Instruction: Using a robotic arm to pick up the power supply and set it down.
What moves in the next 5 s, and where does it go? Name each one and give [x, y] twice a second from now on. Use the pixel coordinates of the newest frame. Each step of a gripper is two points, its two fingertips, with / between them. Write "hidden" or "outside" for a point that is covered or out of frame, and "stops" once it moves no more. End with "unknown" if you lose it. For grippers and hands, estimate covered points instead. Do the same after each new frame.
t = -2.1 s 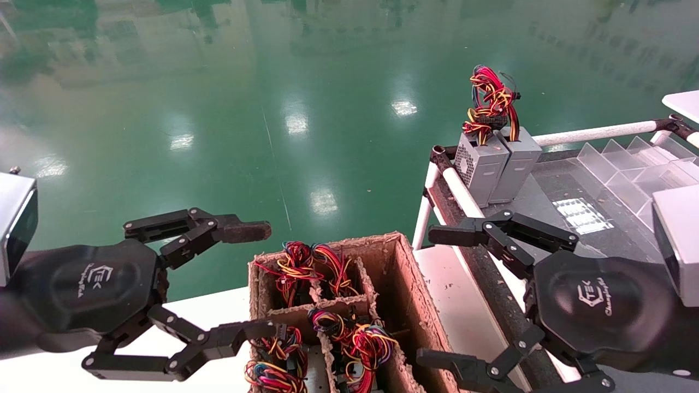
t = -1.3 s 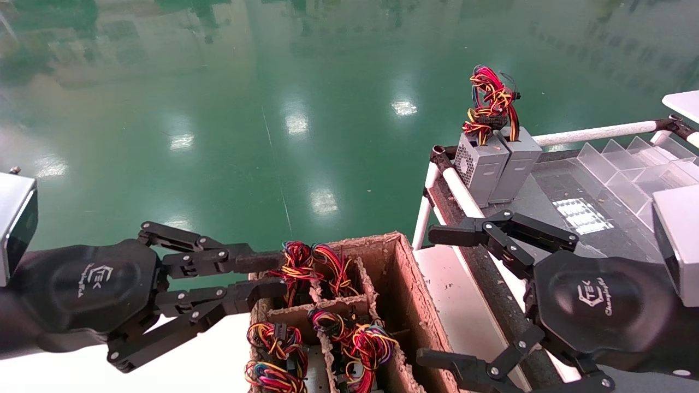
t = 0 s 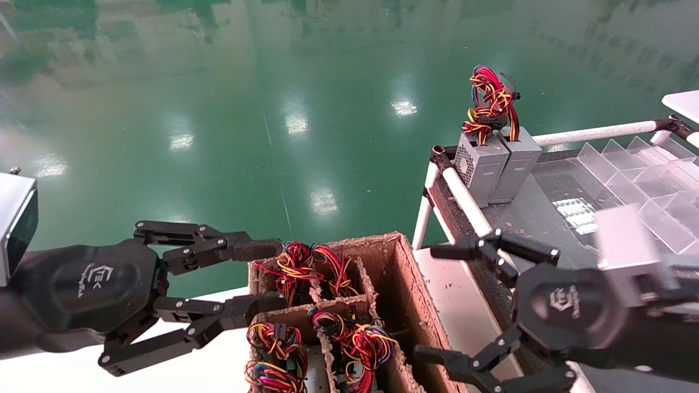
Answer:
gray power supply with colored cables: hidden hidden hidden hidden hidden hidden hidden [384, 384] [432, 280] [531, 167] [571, 149]
robot's left gripper: [182, 293]/[184, 264] [170, 319]/[176, 244] [157, 338]/[166, 233] stops
robot's right gripper: [404, 346]/[417, 272] outside/[407, 357] outside outside outside outside outside outside [428, 245]/[430, 240] [535, 100]/[538, 97] [582, 93]/[586, 90]

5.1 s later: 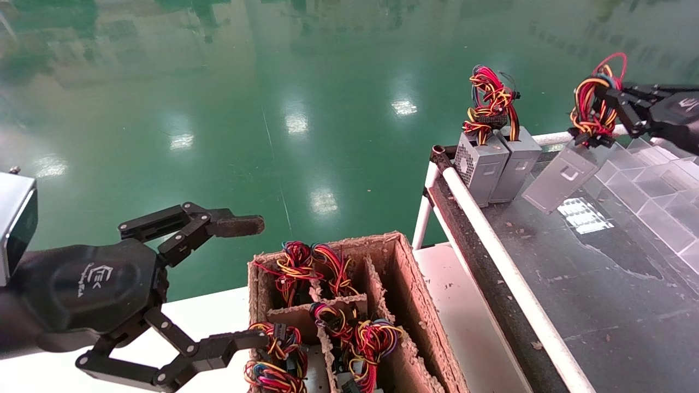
gray power supply with colored cables: [575, 152] [579, 153] [582, 152] [558, 158] [544, 158] [543, 152] [545, 150] [547, 148] [546, 144] [541, 138] [538, 134]
gray power supply with colored cables: [509, 148] [509, 148] [509, 148] [508, 148] [503, 146] [500, 145] [499, 144] [498, 142] stops
robot's right gripper: [587, 95]/[590, 93] [598, 100]/[602, 98] [589, 104]/[593, 103] [559, 110]/[562, 108] [542, 106]/[545, 104] [528, 100]/[532, 99] [536, 97]/[540, 96] [552, 95]/[555, 94] [548, 90]/[551, 89] [534, 85]/[538, 83] [513, 83]/[517, 81]

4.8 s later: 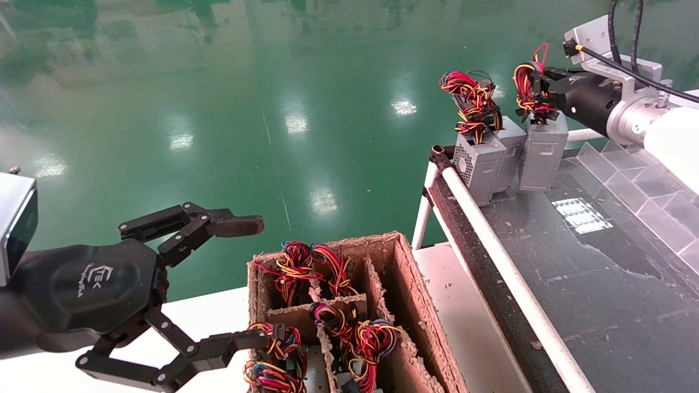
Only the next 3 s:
gray power supply with colored cables: [541, 134] [535, 133] [535, 136] [537, 144] [536, 152] [536, 158] [536, 160]
robot's right gripper: [523, 81]/[526, 79] [499, 90]/[502, 89] [504, 90]/[507, 88] [520, 89]/[524, 88] [526, 95]/[530, 95] [533, 102]/[539, 101] [551, 98]/[570, 95]

